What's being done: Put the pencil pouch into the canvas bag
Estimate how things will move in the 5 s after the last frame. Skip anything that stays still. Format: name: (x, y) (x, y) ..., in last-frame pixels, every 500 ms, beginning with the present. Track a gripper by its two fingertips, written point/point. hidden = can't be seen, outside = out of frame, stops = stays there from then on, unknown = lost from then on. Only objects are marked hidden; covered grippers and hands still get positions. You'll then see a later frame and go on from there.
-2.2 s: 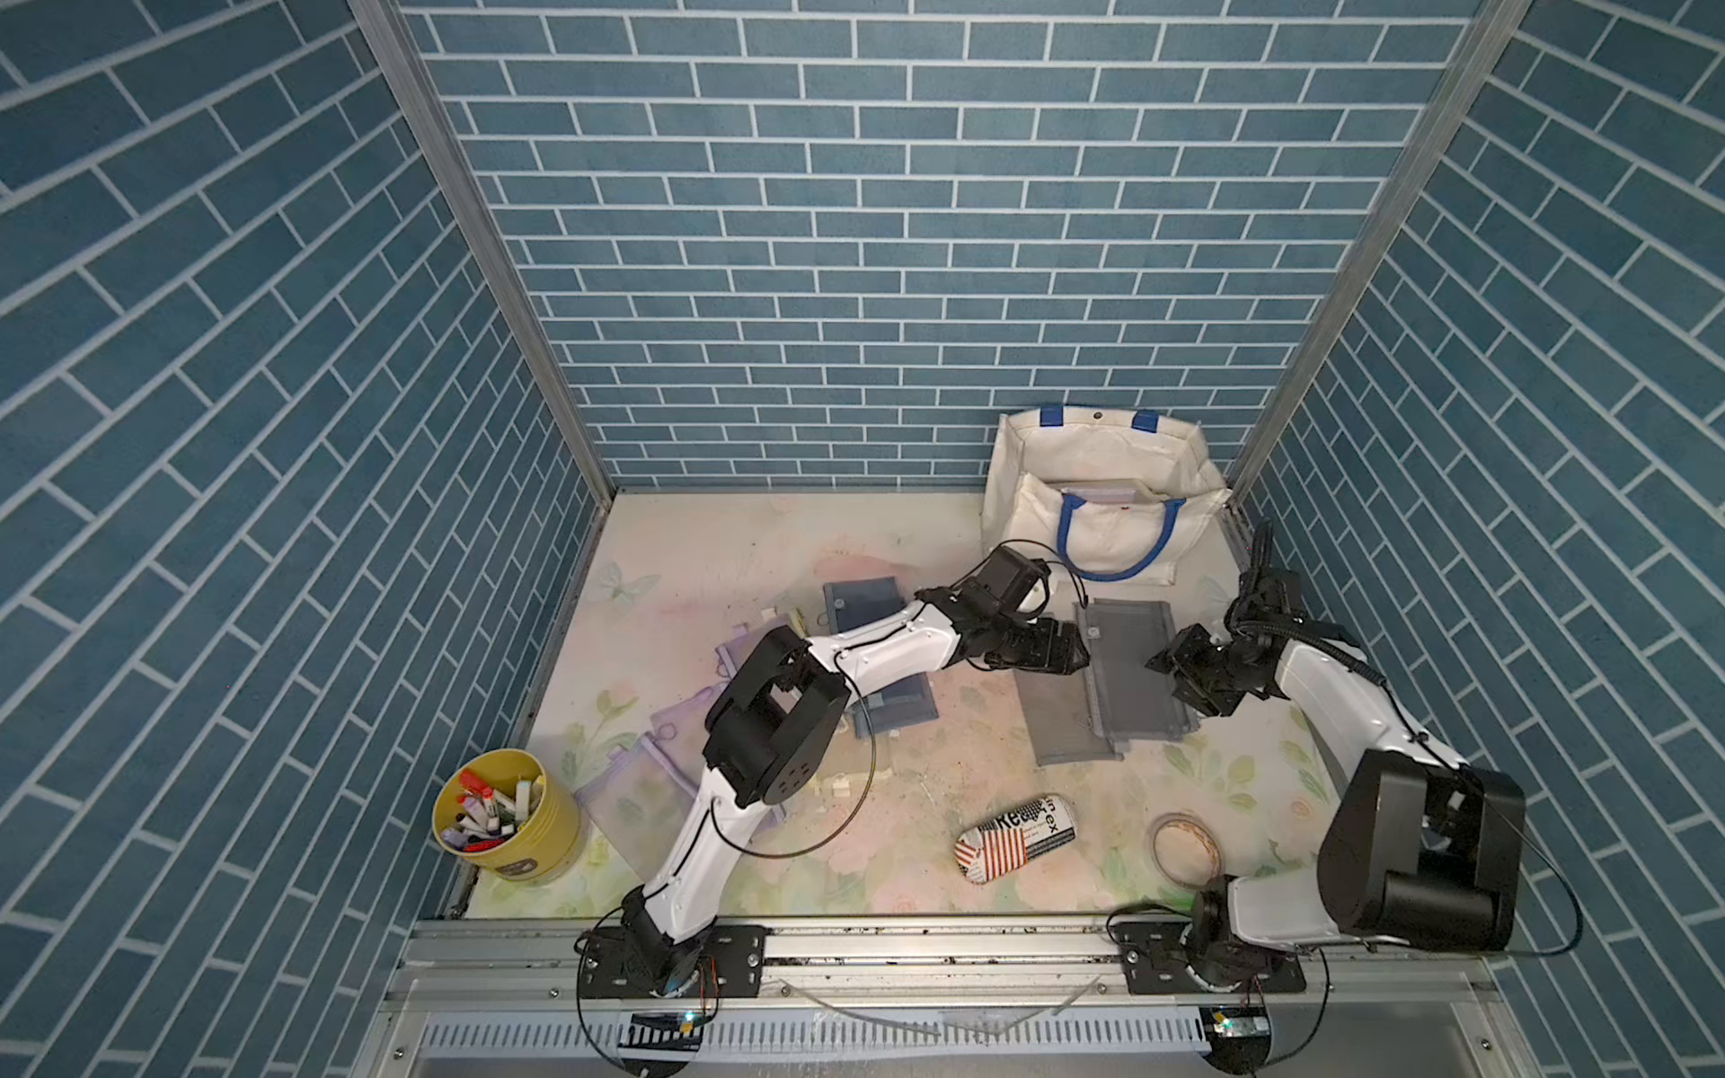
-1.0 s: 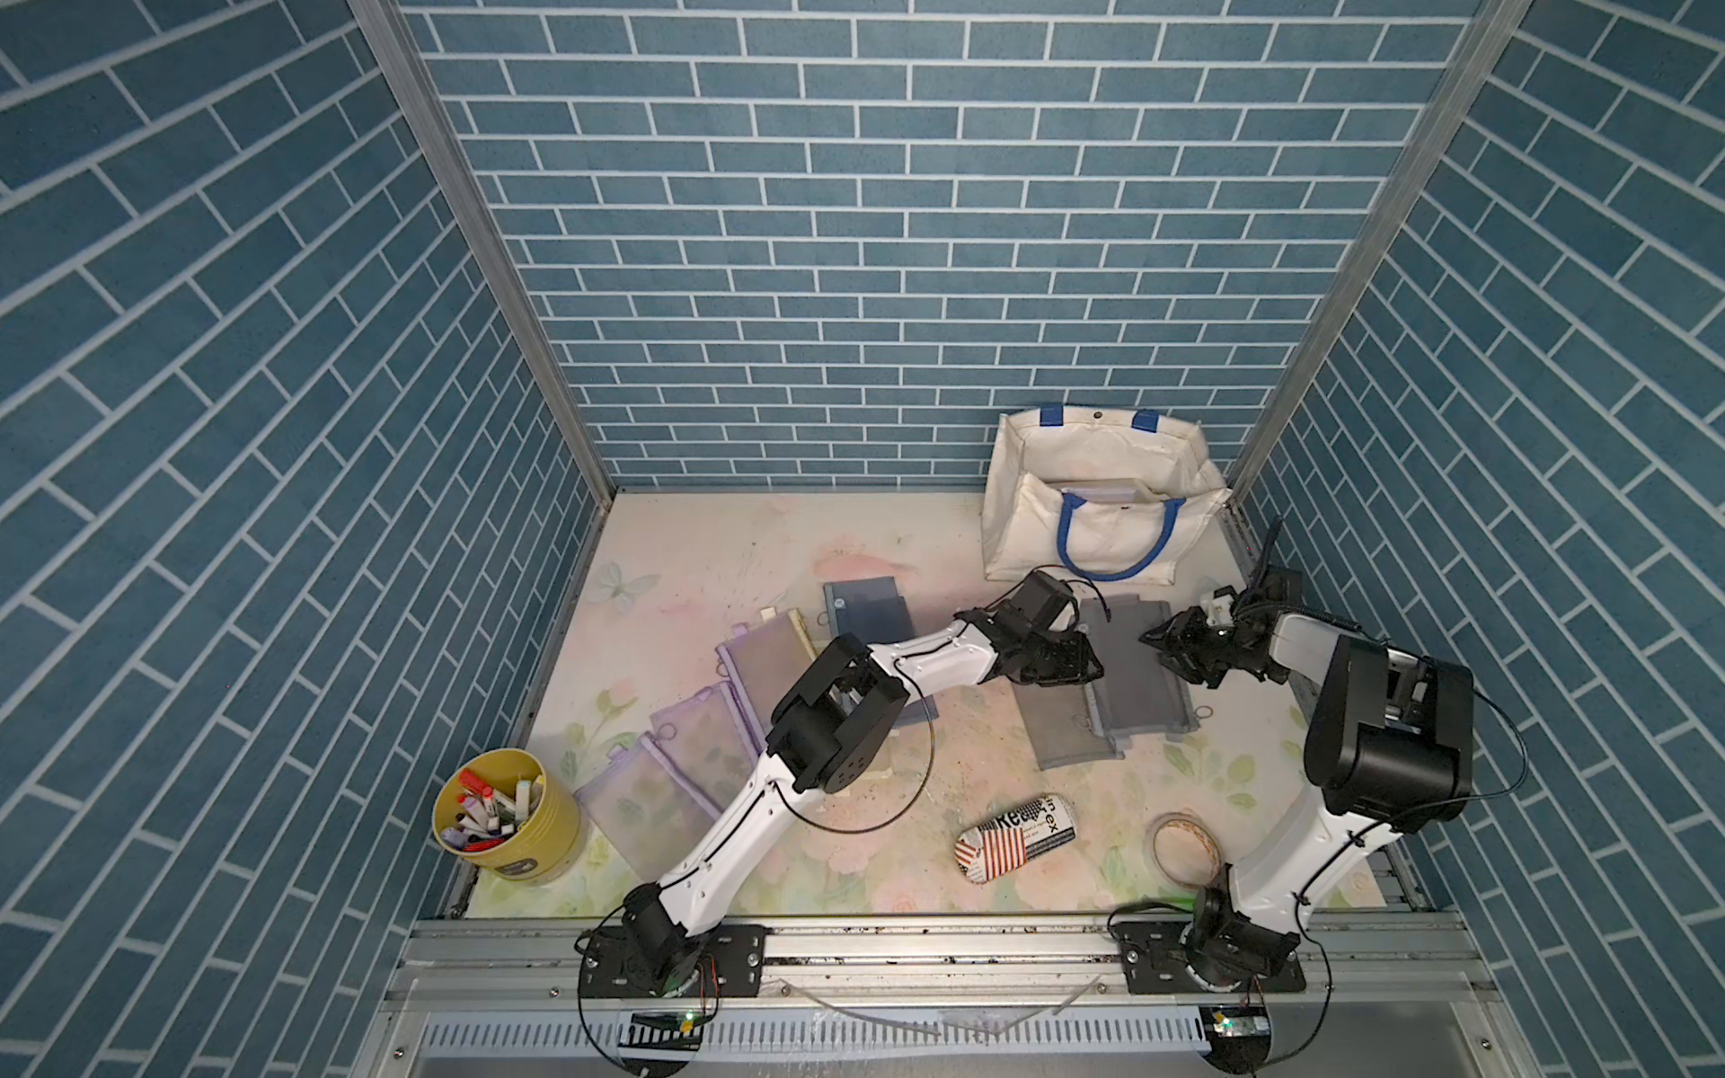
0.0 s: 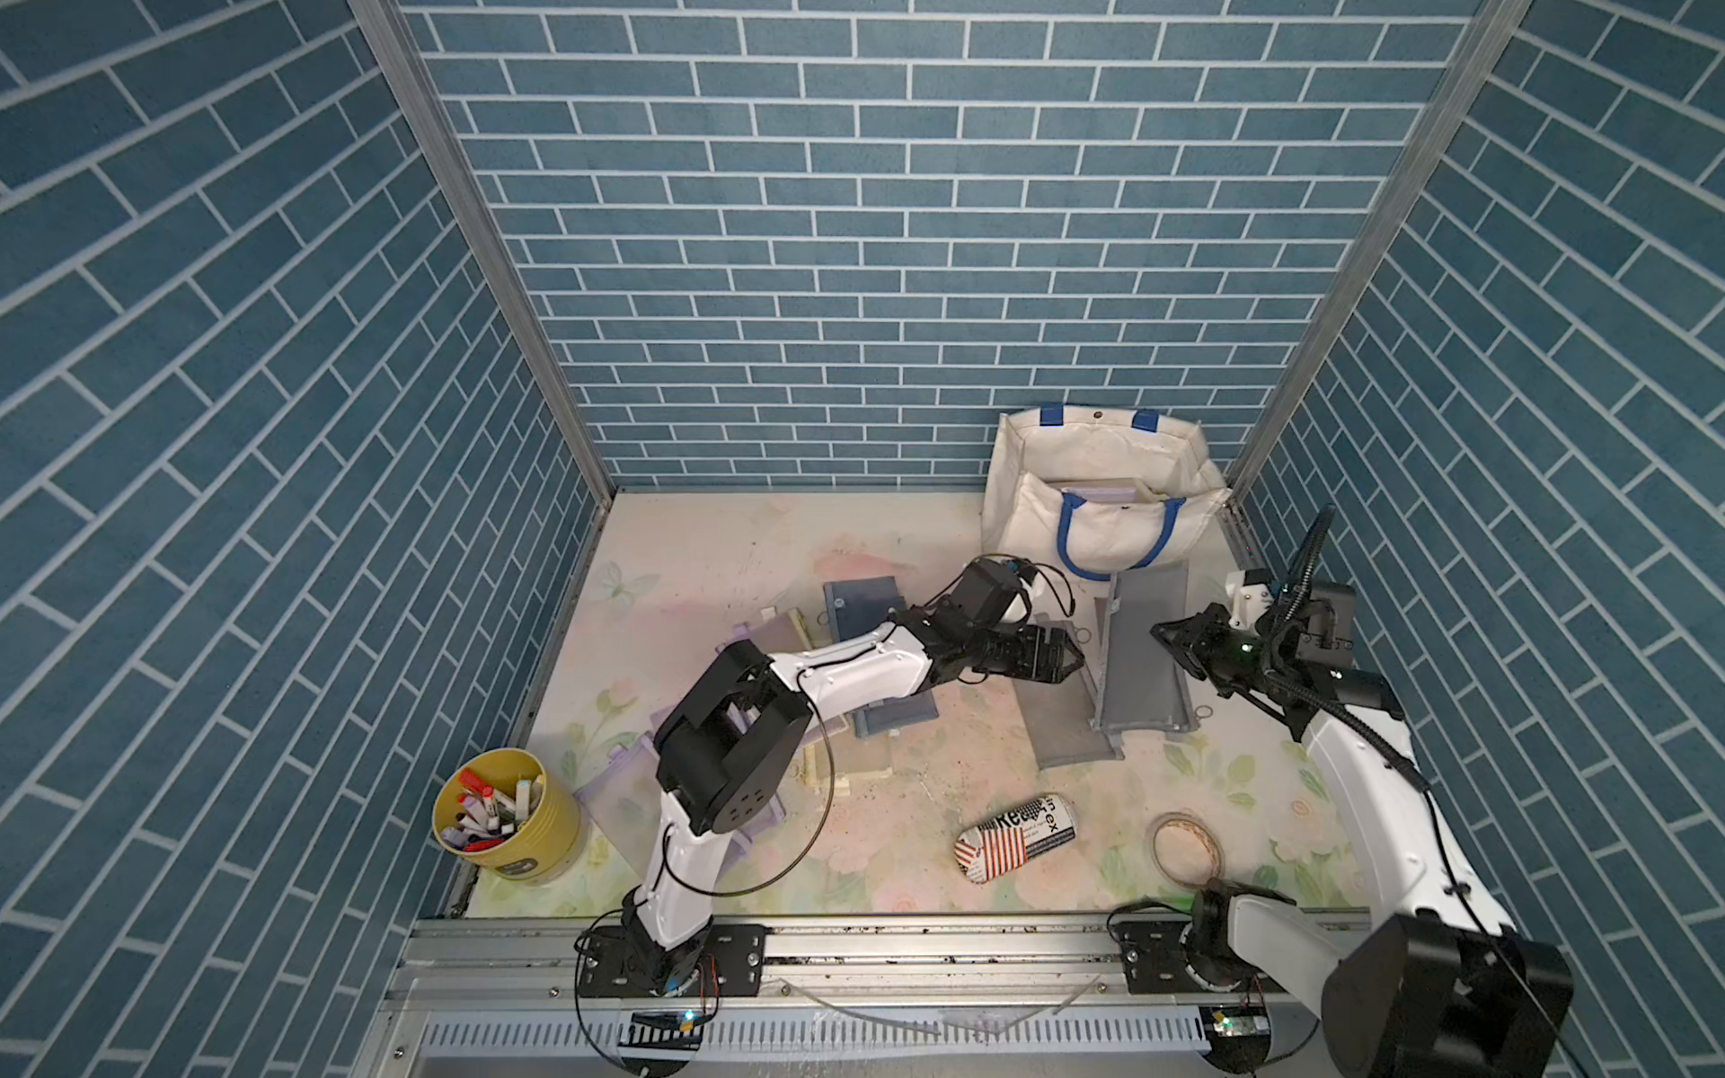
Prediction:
gray mesh pencil pouch: (1143, 647) (1181, 540) (1133, 444) (1110, 446) (1092, 464) (1087, 471) (1083, 477) (1083, 477) (1087, 484) (1092, 493) (1094, 498)
left gripper: (1083, 666)/(1078, 644) (1034, 676)/(1044, 648) (986, 684)/(999, 651) (973, 682)/(986, 647) (970, 685)/(984, 649) (969, 680)/(982, 644) (967, 677)/(981, 639) (963, 681)/(979, 643) (960, 681)/(976, 643) (959, 678)/(975, 641) (993, 658)/(999, 632)
right gripper: (1154, 631)/(1164, 644) (1196, 525)/(1203, 538) (1153, 417)/(1158, 430) (1122, 428)/(1127, 441) (1097, 453)/(1102, 464) (1089, 457)/(1096, 471) (1083, 458)/(1091, 477) (1081, 436)/(1087, 477) (1082, 432)/(1090, 478) (1083, 442)/(1094, 487) (1072, 566)/(1085, 592)

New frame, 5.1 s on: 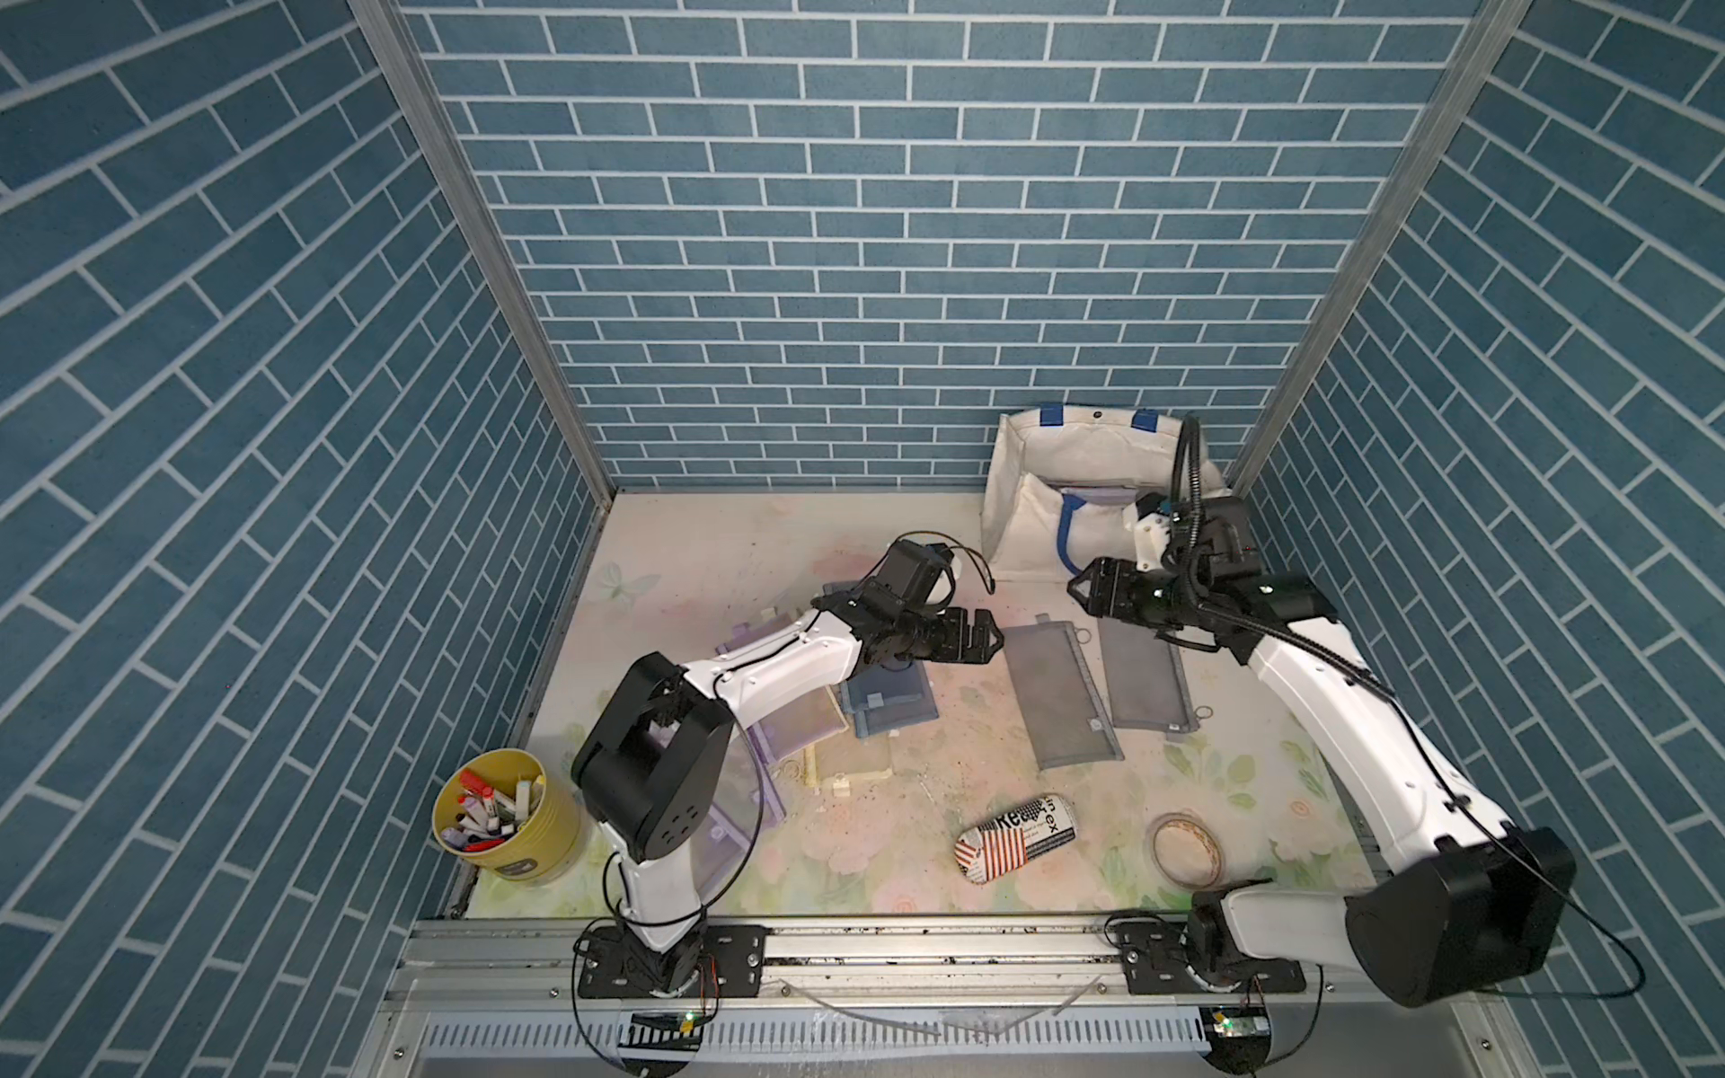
gray mesh pencil pouch: (1059, 690) (1059, 690) (1057, 690) (1042, 687) (1017, 676) (1009, 618) (1015, 610) (1042, 573) (1116, 470) (1112, 446) (1102, 466)
left gripper: (997, 655)/(1003, 631) (1026, 688)/(1019, 662) (1037, 681)/(1026, 656) (1033, 677)/(1024, 657) (1000, 666)/(993, 651) (1000, 603)/(1000, 594) (1009, 589)/(1009, 581) (1013, 579)/(1013, 568) (990, 586)/(991, 574) (967, 612)/(970, 598) (958, 620)/(960, 606)
right gripper: (1070, 582)/(1083, 606) (1070, 653)/(1098, 675) (1065, 668)/(1095, 689) (1055, 671)/(1082, 690) (1056, 646)/(1083, 672) (1054, 589)/(1068, 621) (1038, 572)/(1063, 599) (1065, 528)/(1076, 538) (1153, 434)/(1160, 446) (1157, 420)/(1163, 435) (1144, 441)/(1149, 455)

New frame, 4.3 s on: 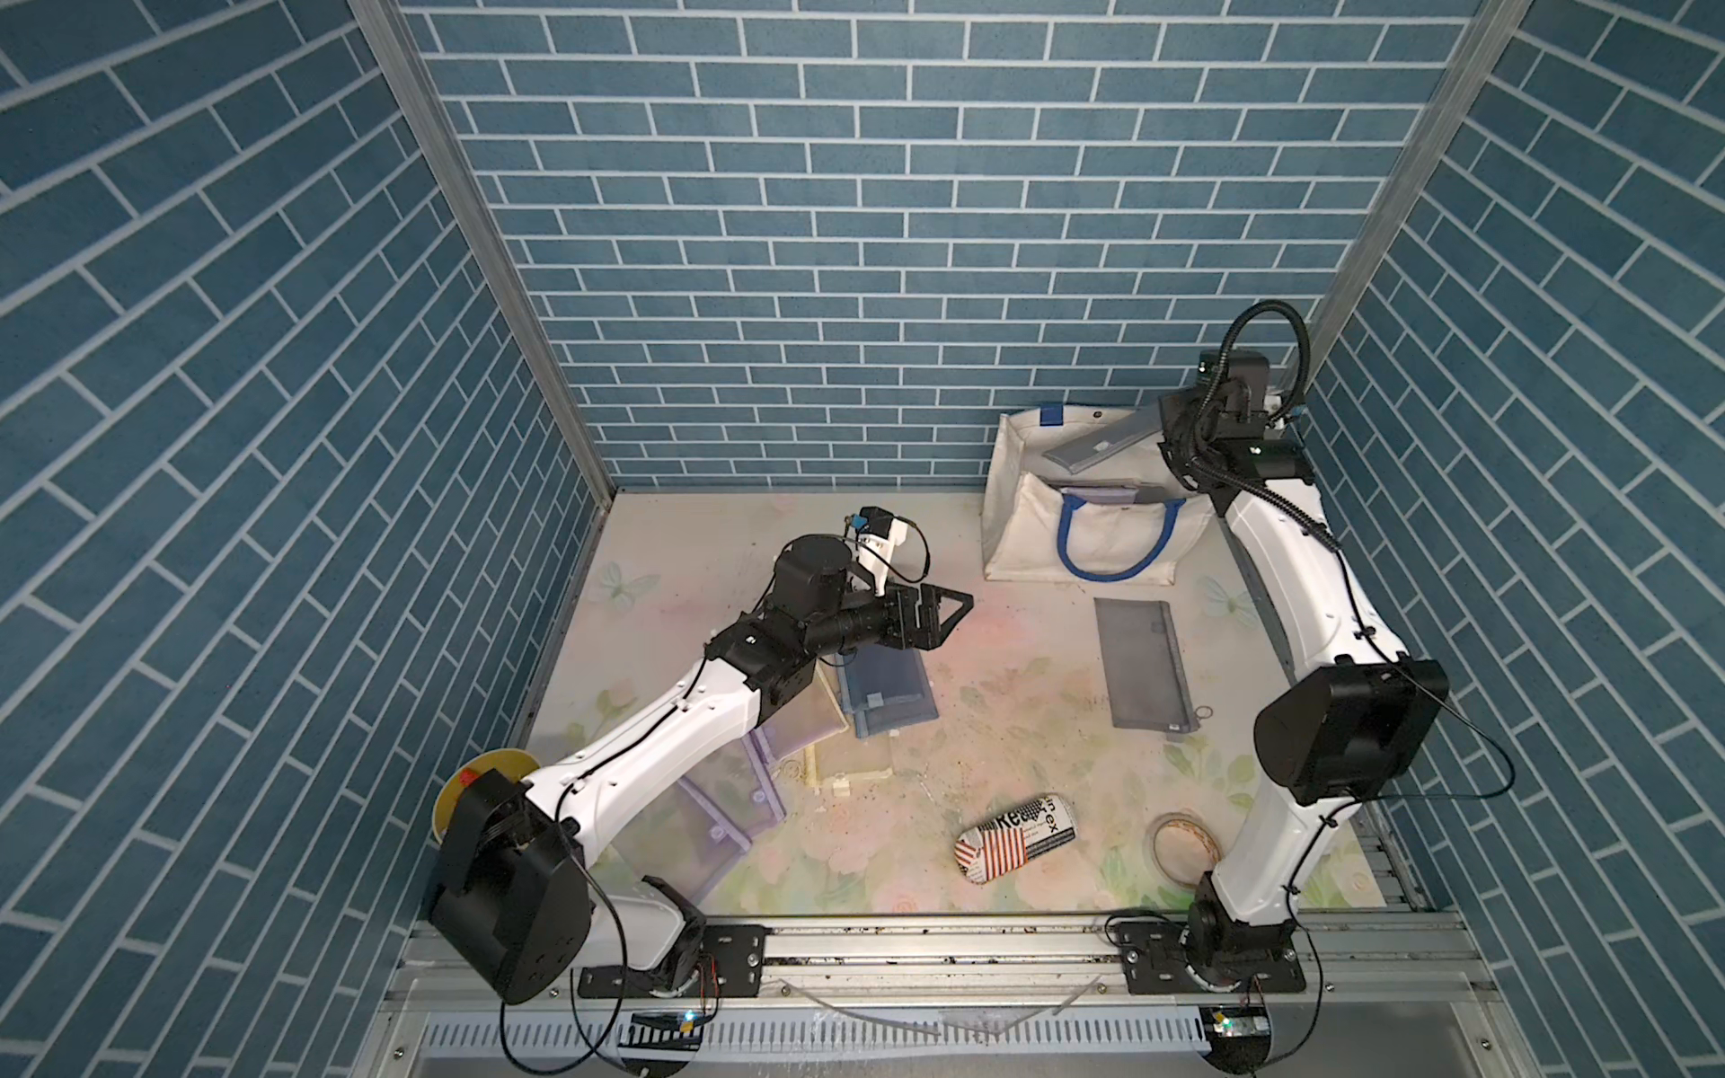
gray mesh pencil pouch: (1116, 439) (1105, 459) (1094, 480) stops
gray mesh pencil pouch: (1143, 663) (1143, 663) (1143, 663) (1143, 663) (1143, 663) (1119, 664) (1095, 665) (1069, 665) (1035, 660) (1001, 656) (994, 655)
left gripper: (970, 609)/(973, 596) (961, 617)/(964, 604) (952, 625)/(954, 612) (952, 623)/(954, 606) (952, 636)/(954, 612) (952, 636)/(954, 613) (953, 636)/(954, 614) (956, 637)/(955, 616) (965, 643)/(958, 621) stops
right gripper: (1162, 412)/(1167, 429) (1148, 434)/(1154, 449) (1135, 455)/(1140, 469) (1118, 426)/(1137, 472) (1135, 577)/(1140, 601) (1088, 609)/(1101, 635) (1040, 642)/(1061, 668) (1005, 667)/(1031, 693) (1014, 658)/(1040, 683) (1023, 649)/(1049, 673) (1022, 631)/(1043, 653)

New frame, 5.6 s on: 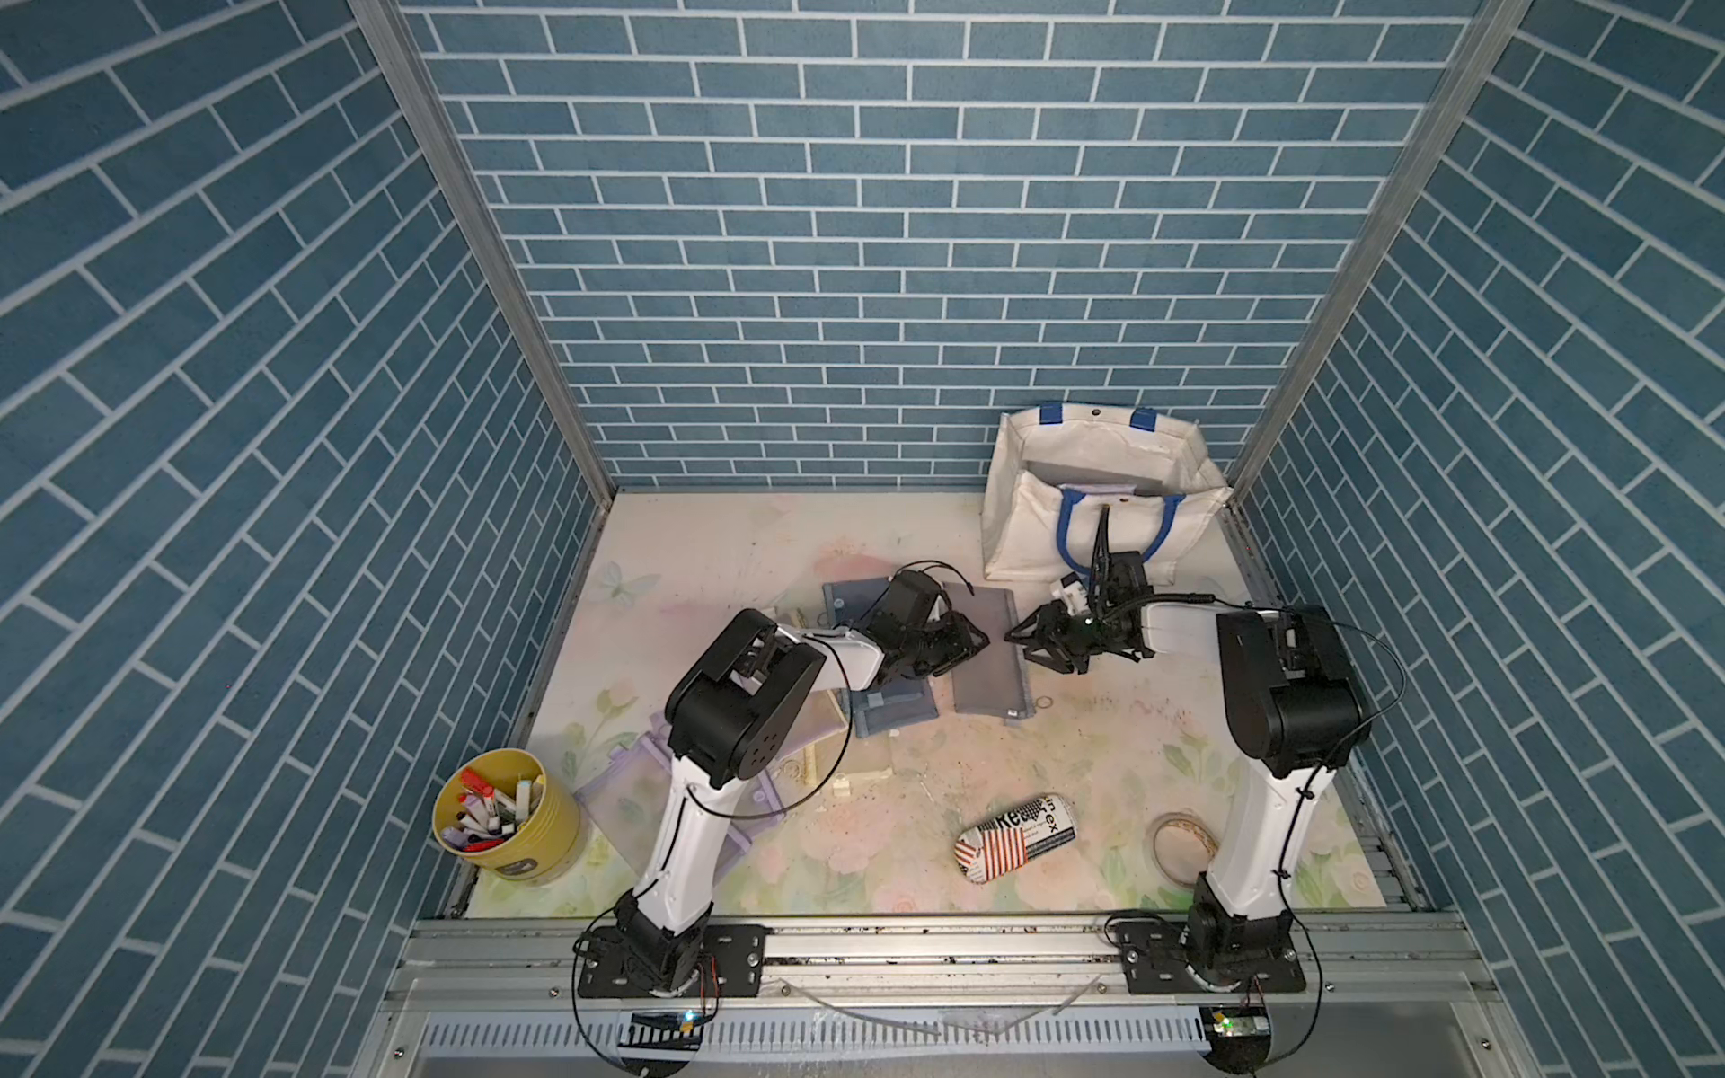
gray mesh pencil pouch: (989, 652) (990, 632) (992, 583) (1001, 565) (1014, 575) (1090, 475) (1111, 455) (1103, 470) (1097, 479) stops
left gripper: (987, 647)/(978, 631) (983, 632)/(977, 617) (993, 583)/(993, 572) (1002, 563)/(999, 554) (998, 561)/(995, 550) (956, 576)/(959, 556) (928, 607)/(937, 579) (918, 623)/(930, 592) (912, 627)/(925, 596) (901, 636)/(911, 604) (872, 654)/(868, 626)
right gripper: (1005, 636)/(1027, 658) (1010, 619)/(1030, 641) (1020, 572)/(1042, 601) (1022, 536)/(1052, 570) (1031, 543)/(1045, 557) (1114, 455)/(1123, 467) (1147, 437)/(1154, 450) (1140, 442)/(1148, 463) (1128, 437)/(1140, 471) (1088, 458)/(1106, 497) (973, 549)/(998, 571)

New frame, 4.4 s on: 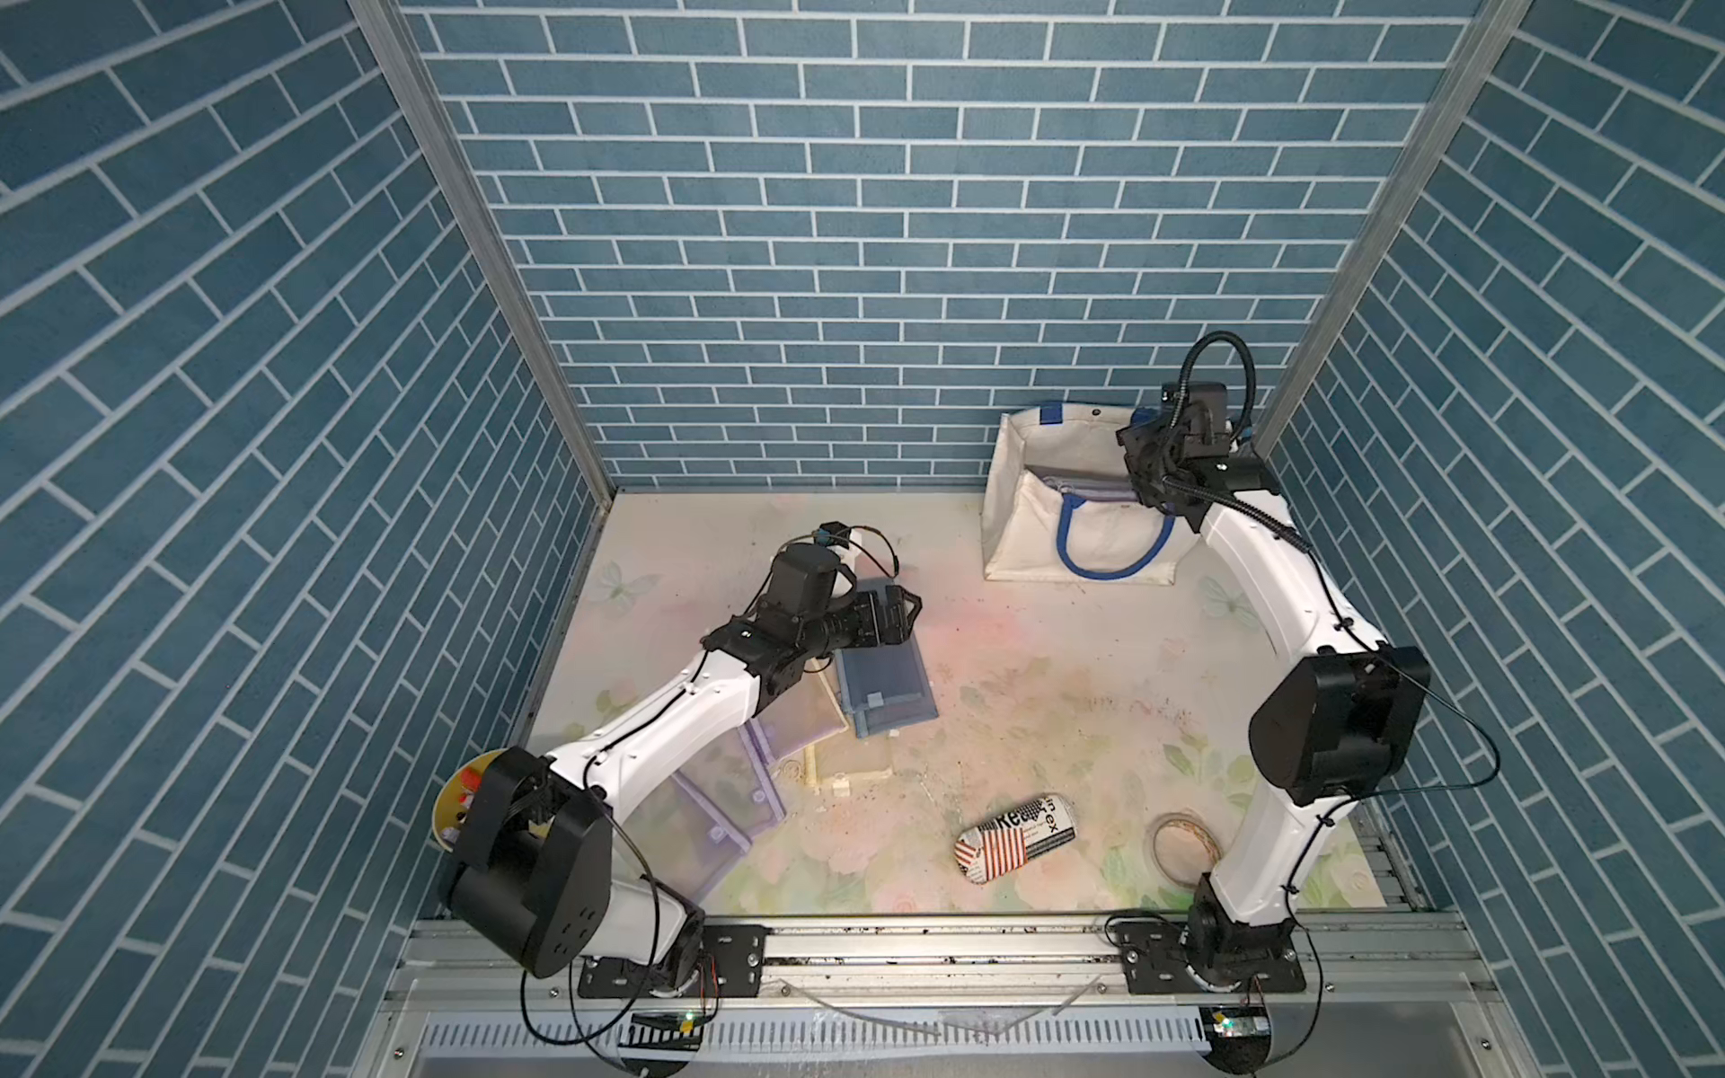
blue mesh pencil pouch: (879, 655) (879, 655) (881, 654) (887, 653) (898, 649) (903, 617) (957, 499) (1082, 418) (1127, 406) (1103, 443) (1089, 472)
left gripper: (908, 631)/(922, 598) (880, 649)/(880, 620) (863, 660)/(854, 634) (864, 659)/(854, 635) (868, 658)/(857, 636) (873, 652)/(865, 628) (873, 636)/(876, 609) (904, 638)/(913, 609) stops
right gripper: (1118, 434)/(1135, 477) (1004, 525)/(1027, 551) (926, 586)/(955, 602) (904, 602)/(937, 618) (884, 612)/(922, 628) (898, 596)/(908, 601) (954, 477)/(962, 485) (1085, 402)/(1093, 414) (1134, 386)/(1140, 402) (1102, 428)/(1110, 444) (1078, 448)/(1086, 472)

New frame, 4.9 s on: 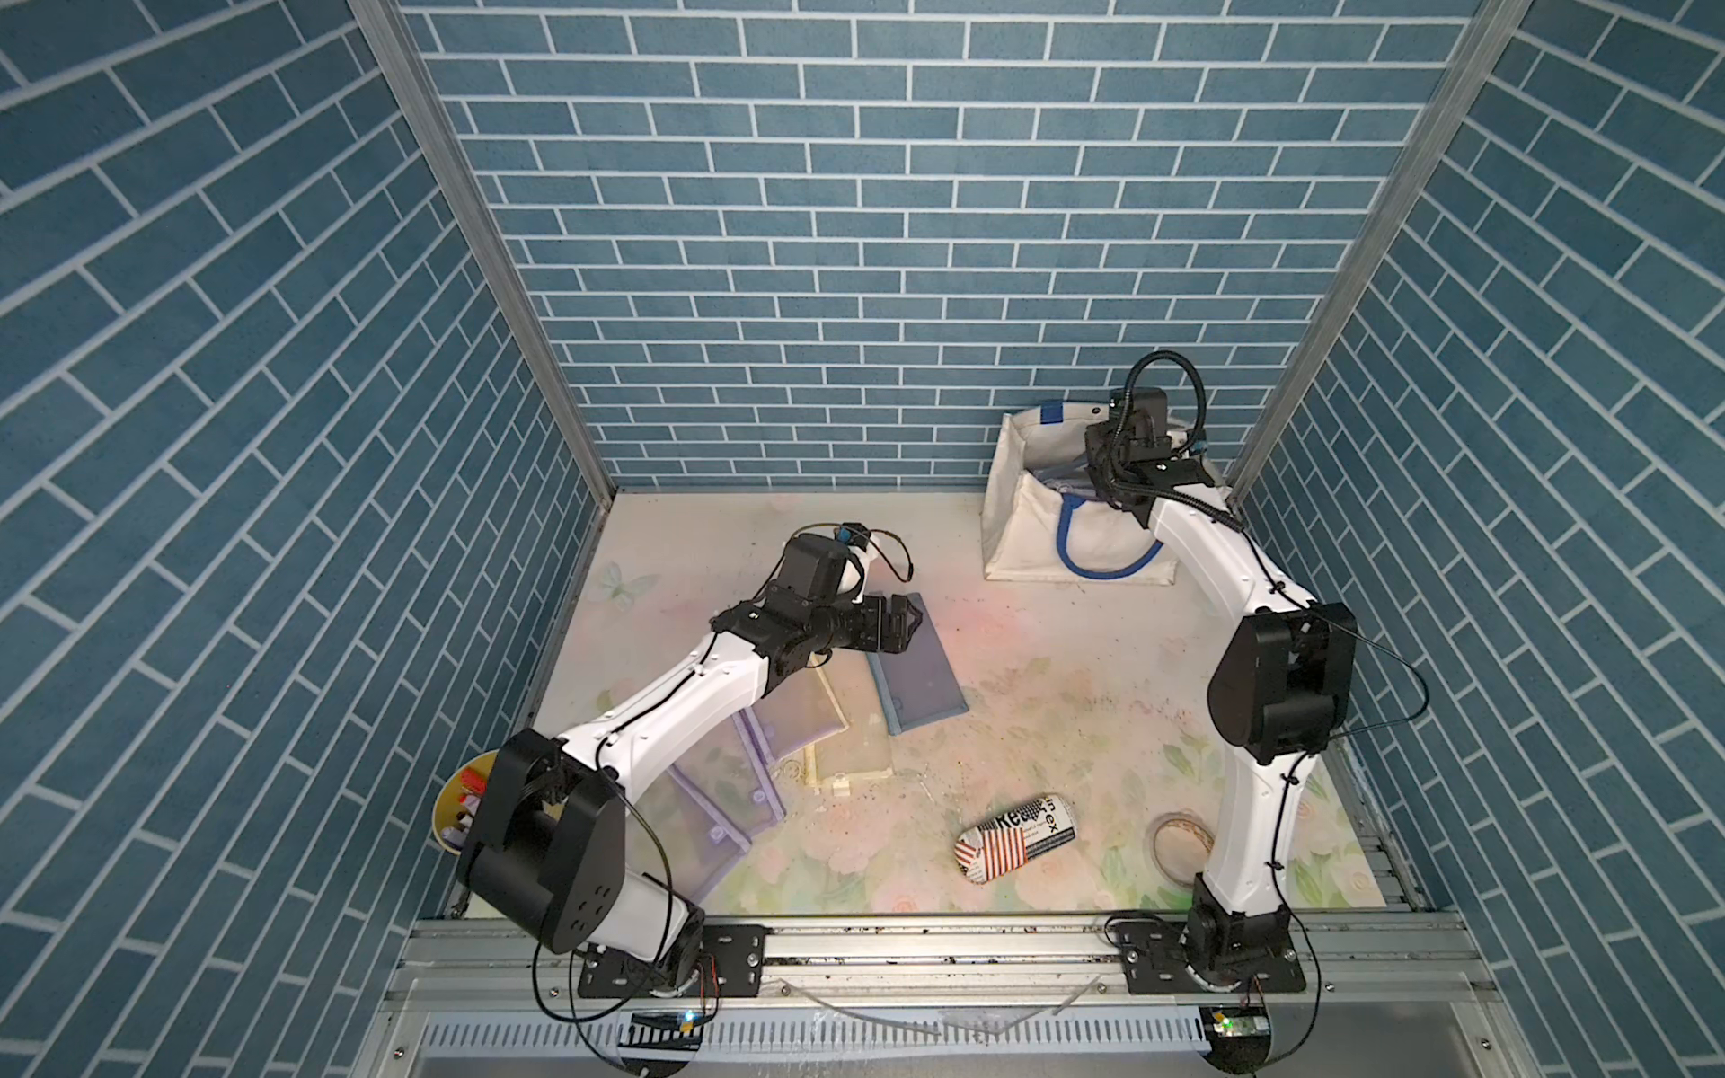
blue-purple mesh pencil pouch: (914, 663) (914, 663) (914, 663) (914, 663) (914, 663) (917, 660) (922, 657) (928, 656) (943, 628) (987, 558) (1054, 492)
left gripper: (906, 644)/(922, 612) (908, 653)/(919, 622) (910, 661)/(917, 631) (909, 672)/(912, 644) (902, 682)/(898, 655) (901, 675)/(894, 651) (902, 662)/(893, 643) (906, 654)/(896, 639) (908, 642)/(903, 625) (902, 635)/(903, 610) (899, 654)/(903, 624)
right gripper: (1086, 447)/(1094, 472) (1046, 450)/(1055, 475) (1005, 452)/(1016, 479) (971, 535)/(984, 555) (950, 618)/(978, 630) (938, 631)/(969, 643) (928, 627)/(958, 642) (926, 633)/(948, 645) (941, 613)/(952, 619) (984, 540)/(994, 550) (1059, 475)/(1068, 488)

